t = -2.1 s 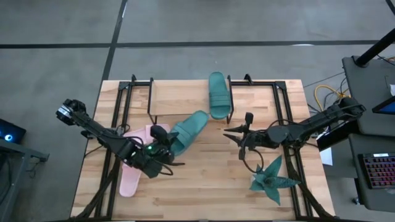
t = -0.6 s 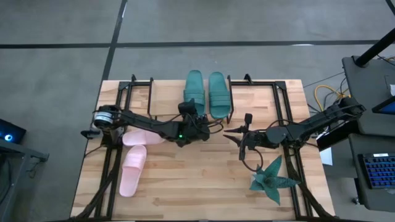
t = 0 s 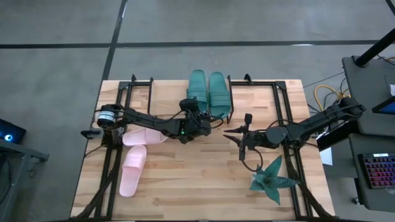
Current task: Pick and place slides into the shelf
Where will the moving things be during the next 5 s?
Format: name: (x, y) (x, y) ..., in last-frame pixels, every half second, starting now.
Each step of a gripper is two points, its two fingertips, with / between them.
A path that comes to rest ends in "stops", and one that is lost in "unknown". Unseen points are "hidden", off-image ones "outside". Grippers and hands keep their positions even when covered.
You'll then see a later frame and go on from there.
robot's left gripper: (194, 97)/(194, 97) (196, 98)/(196, 98) (199, 97)/(201, 102) (199, 99)/(200, 105) (190, 125)/(191, 133) (162, 128)/(165, 136) (149, 133)/(153, 139) (152, 130)/(156, 137) (144, 134)/(149, 140) (149, 135)/(154, 140) (144, 136)/(150, 139)

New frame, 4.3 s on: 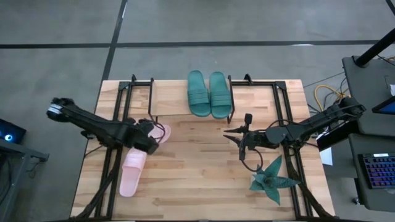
pink slide sandal: (146, 135) (147, 135) (147, 136) (148, 138) (151, 141) (156, 142) (166, 141) (174, 146) (176, 149) (179, 150) (182, 150)
robot's left gripper: (148, 132)/(153, 137) (143, 135)/(149, 138) (146, 136)/(151, 139) (149, 136)/(152, 138) (152, 143)/(152, 143) (158, 145)/(158, 145) (167, 145)/(167, 145) (174, 152)/(174, 152) (177, 154)/(177, 154) stops
robot's right gripper: (223, 135)/(223, 132) (223, 134)/(223, 132) (223, 134)/(223, 132) (223, 134)/(223, 132) (223, 134)/(223, 132) (222, 141)/(222, 138) (216, 153)/(216, 149) (203, 157)/(202, 153) (203, 152)/(202, 149) (201, 152)/(200, 149) (201, 155)/(201, 154)

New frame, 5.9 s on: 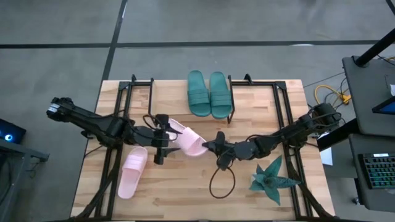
pink slide sandal: (185, 137) (184, 135) (184, 133) (184, 131) (199, 174) (206, 180) (203, 171) (200, 164) (199, 162) (198, 159) (192, 142)
robot's left gripper: (181, 132)/(180, 146) (179, 133)/(177, 146) (183, 132)/(183, 142) (169, 133)/(169, 146) (166, 148)/(165, 160) (175, 158)/(173, 169) (174, 161)/(172, 171) (177, 165)/(175, 175) (177, 162)/(176, 170) (177, 162)/(176, 163) (170, 149)/(170, 151)
robot's right gripper: (202, 146)/(202, 146) (203, 140)/(203, 139) (204, 133)/(204, 133) (206, 142)/(206, 142) (226, 168)/(226, 167) (228, 167)/(228, 167) (228, 160)/(228, 159) (225, 155)/(225, 154) (225, 154)/(225, 153) (224, 153)/(224, 151) (220, 128)/(220, 121)

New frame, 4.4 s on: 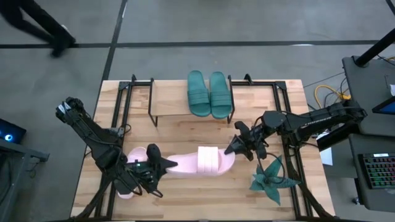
pink slide sandal: (199, 162) (193, 146) (188, 129) (189, 109) (196, 103) (201, 98) (205, 93) (208, 92) (210, 94) (214, 92) (223, 87)
robot's left gripper: (177, 164)/(177, 165) (171, 151)/(171, 152) (168, 139)/(168, 140) (173, 120)/(173, 122) (180, 115)/(181, 116) (188, 110)/(188, 111) (191, 106)/(191, 107) (193, 103)/(193, 104) (199, 104)/(199, 105) stops
robot's right gripper: (225, 154)/(225, 154) (220, 130)/(220, 123) (222, 125)/(223, 117) (220, 126)/(222, 118) (213, 113)/(215, 104) (213, 103)/(216, 95) (212, 99)/(214, 91) (215, 91)/(218, 83) (216, 87)/(218, 80) (220, 82)/(221, 81) (223, 74)/(223, 74)

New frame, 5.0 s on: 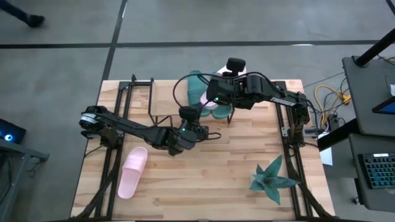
pink slide sandal: (223, 87) (209, 89) (195, 90) (184, 91) (178, 91) stops
robot's left gripper: (198, 102)/(199, 107) (194, 114)/(194, 124) (168, 113)/(170, 125) (156, 113)/(159, 124) (152, 113)/(156, 124) stops
robot's right gripper: (223, 74)/(223, 74) (219, 74)/(219, 74) (198, 79)/(198, 79) (178, 84)/(178, 84) (175, 84)/(175, 84) (171, 83)/(171, 83) (173, 81)/(173, 81) (174, 81)/(174, 80) (176, 83)/(176, 80) (178, 84)/(177, 78) (180, 82)/(180, 76)

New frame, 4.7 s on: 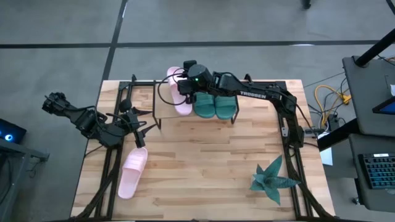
robot's right gripper: (178, 83)/(177, 77) (181, 84)/(181, 77) (178, 92)/(178, 86) (185, 89)/(184, 84) (182, 87)/(182, 82) (180, 85)/(180, 81) (181, 82)/(181, 81) (179, 79)/(179, 79) (182, 80)/(182, 80) (184, 84)/(184, 79) (183, 87)/(183, 81)

